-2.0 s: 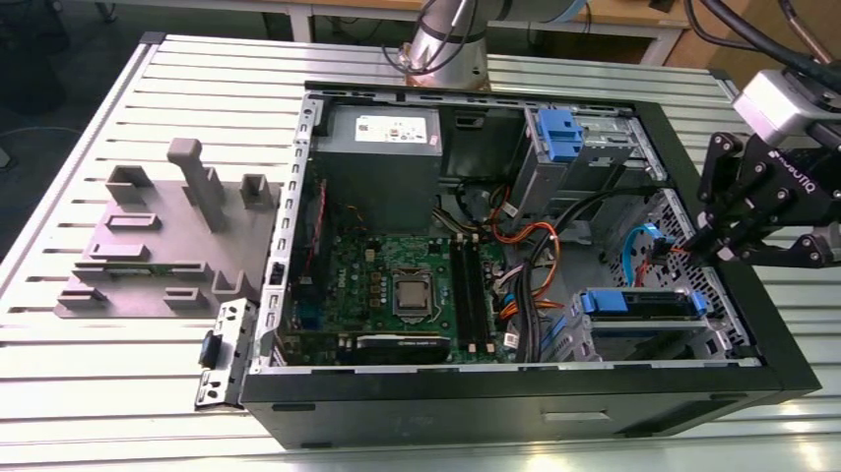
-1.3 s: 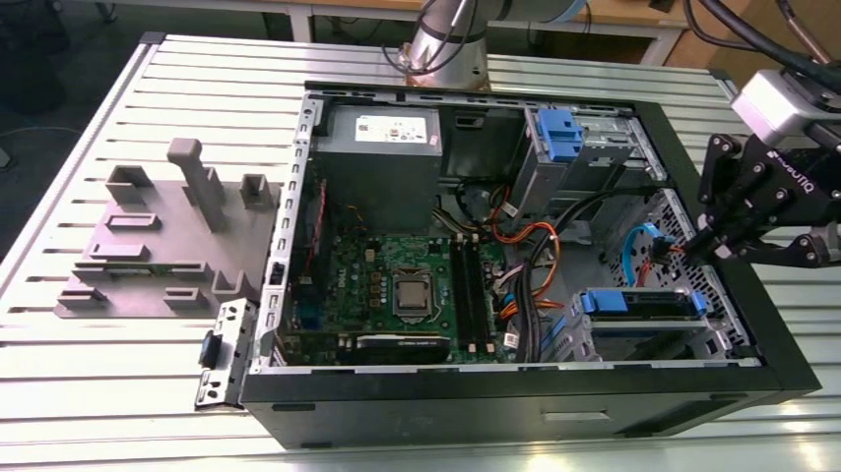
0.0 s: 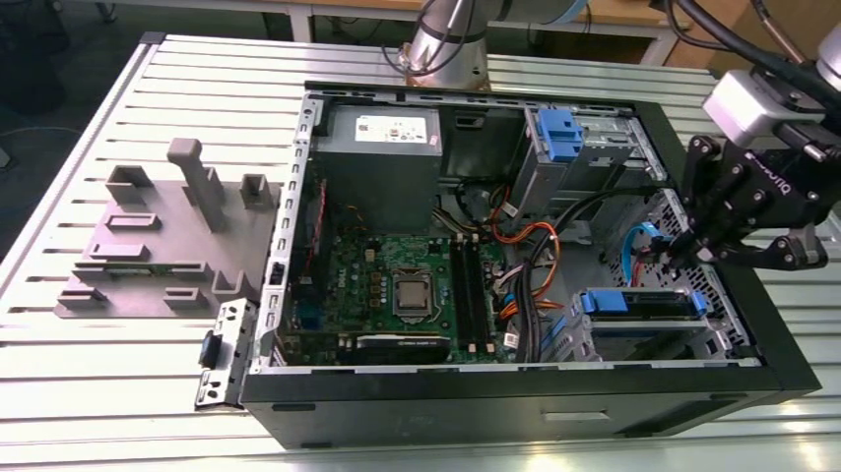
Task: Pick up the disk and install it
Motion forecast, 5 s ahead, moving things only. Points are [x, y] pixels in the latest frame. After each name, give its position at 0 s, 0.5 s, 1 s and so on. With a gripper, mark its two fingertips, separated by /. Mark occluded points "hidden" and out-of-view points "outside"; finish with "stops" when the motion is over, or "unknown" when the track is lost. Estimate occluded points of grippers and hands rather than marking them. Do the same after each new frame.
gripper: [679, 257]/[683, 263] [680, 264]/[684, 271] [680, 269]/[684, 276] [680, 271]/[684, 278] [677, 273]/[681, 280] [674, 276]/[678, 283] [671, 277]/[675, 284] [672, 279]/[676, 286] [673, 279]/[677, 286] [674, 286]/[677, 293] [670, 289]/[674, 296]

